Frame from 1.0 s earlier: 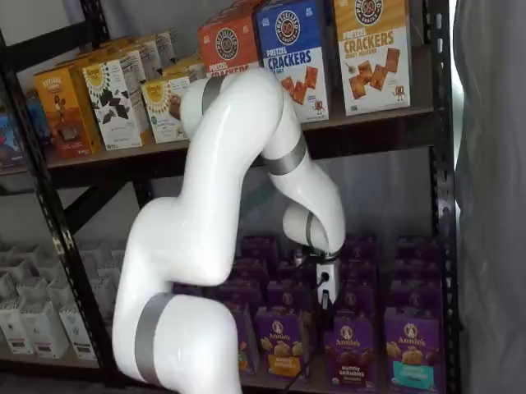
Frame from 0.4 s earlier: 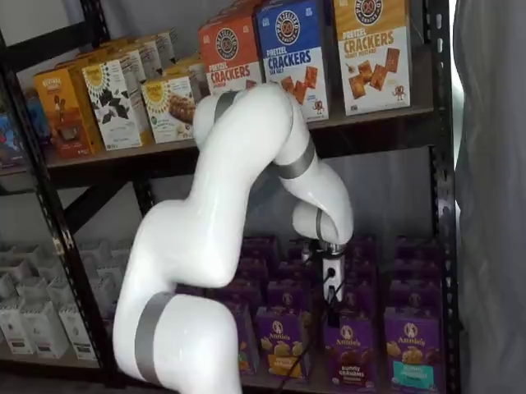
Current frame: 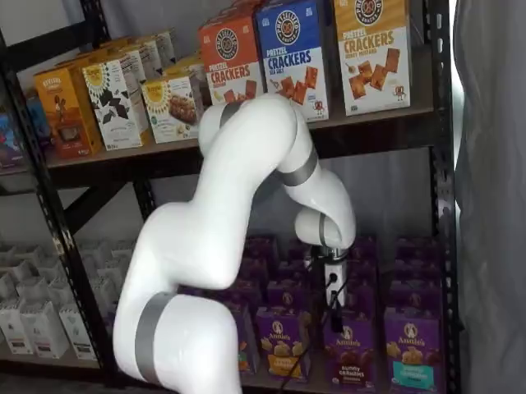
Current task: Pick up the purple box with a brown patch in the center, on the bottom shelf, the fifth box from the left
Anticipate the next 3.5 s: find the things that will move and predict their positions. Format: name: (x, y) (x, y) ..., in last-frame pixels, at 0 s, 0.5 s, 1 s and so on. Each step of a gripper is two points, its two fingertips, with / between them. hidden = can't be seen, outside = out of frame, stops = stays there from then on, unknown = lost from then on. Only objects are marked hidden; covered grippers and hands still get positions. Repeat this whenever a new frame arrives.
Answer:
purple Bunny Grahams box with brown patch: (350, 352) (350, 352) (350, 352) (350, 352) (350, 353) (348, 354) (344, 355) (339, 357)
gripper: (337, 327)/(340, 302) (341, 337)/(344, 311) (343, 343)/(346, 316) (342, 340)/(344, 320) (341, 340)/(342, 323) (341, 338)/(342, 326) (339, 337)/(340, 328) (330, 338)/(331, 329)

